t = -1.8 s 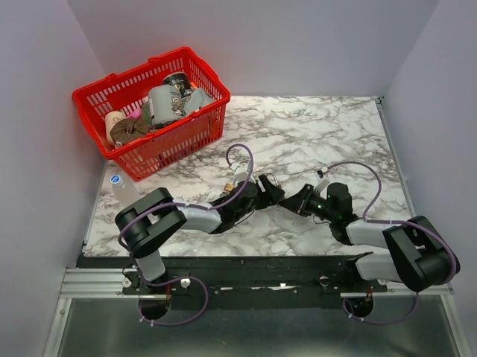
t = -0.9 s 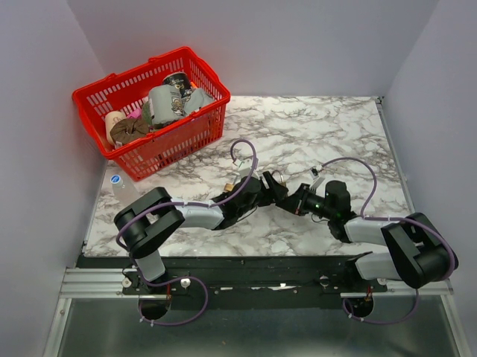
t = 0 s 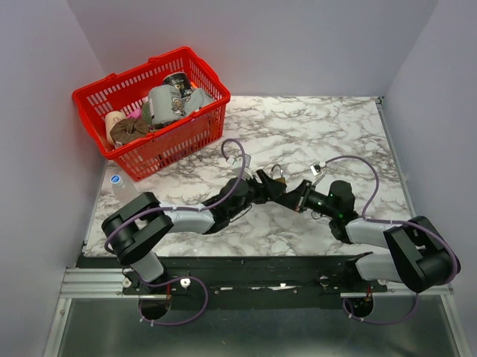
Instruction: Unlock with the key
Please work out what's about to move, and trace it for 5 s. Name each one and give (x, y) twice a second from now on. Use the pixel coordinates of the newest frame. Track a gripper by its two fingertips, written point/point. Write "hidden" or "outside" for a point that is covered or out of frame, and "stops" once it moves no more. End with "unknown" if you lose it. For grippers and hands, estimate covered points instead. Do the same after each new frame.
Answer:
large brass padlock: (279, 178) (283, 176) (285, 176) (281, 185) (274, 207) (272, 211) (271, 210) (271, 212) (268, 213) (268, 212) (270, 209)
robot's left gripper: (274, 187)/(287, 186) (275, 184)/(287, 183) (279, 188)/(293, 188) (270, 194)/(285, 196) (267, 209)/(276, 215) (264, 214)/(270, 219) (264, 213)/(268, 218) (264, 212)/(267, 217) (259, 209)/(265, 216) (250, 208)/(262, 217) (253, 213)/(253, 213)
robot's right gripper: (275, 197)/(275, 197) (275, 195)/(275, 195) (280, 198)/(286, 196) (286, 192)/(297, 188) (280, 194)/(288, 182) (278, 208)/(278, 192) (276, 211)/(276, 196) (275, 211)/(275, 200) (275, 209)/(274, 207) (270, 209)/(270, 208) (271, 196)/(272, 196)

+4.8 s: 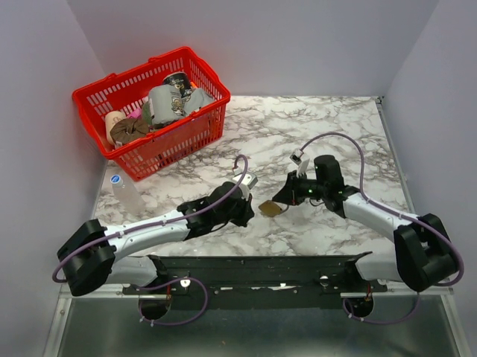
large brass padlock: (272, 209) (268, 209) (263, 212) (266, 217) (268, 224) (269, 226) (269, 225) (266, 223) (260, 217) (261, 211) (262, 204)
small silver key with ring: hidden hidden (249, 221) (248, 230) (251, 239) (250, 240) (249, 239) (248, 238) hidden hidden hidden
robot's left gripper: (254, 214)/(254, 214) (249, 211)/(253, 213) (243, 198)/(257, 209) (257, 209)/(263, 222) (268, 225)/(269, 235) (273, 227)/(271, 235) (273, 233)/(270, 238) (269, 223)/(273, 231) (252, 220)/(266, 228) (247, 211)/(264, 215) (251, 201)/(268, 204)
robot's right gripper: (273, 199)/(274, 199) (268, 199)/(269, 198) (264, 202)/(264, 202) (268, 211)/(267, 210) (269, 216)/(268, 215) (268, 220)/(268, 219) (268, 219)/(268, 218) (267, 214)/(267, 213) (261, 212)/(263, 211) (266, 201)/(279, 196) (283, 190)/(300, 188)

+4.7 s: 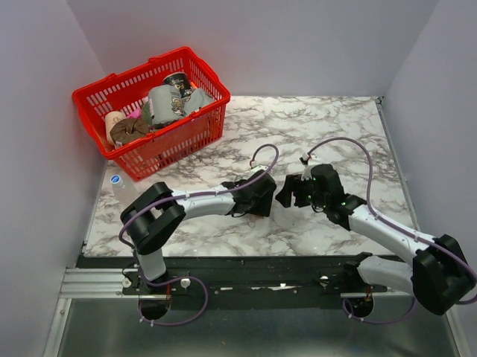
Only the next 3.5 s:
large brass padlock: (261, 208) (262, 201) (263, 196) stops
robot's left gripper: (250, 207)/(267, 210) (251, 196)/(268, 199) (250, 197)/(267, 200) (249, 197)/(267, 201) (246, 196)/(267, 200) (242, 190)/(265, 196) (203, 161)/(227, 160) (170, 153)/(196, 153)
robot's right gripper: (276, 196)/(293, 193) (286, 189)/(303, 186) (288, 189)/(305, 186) (288, 189)/(306, 187) (288, 190)/(306, 188) (288, 190)/(306, 188) (296, 184)/(314, 183) (302, 176)/(321, 174)

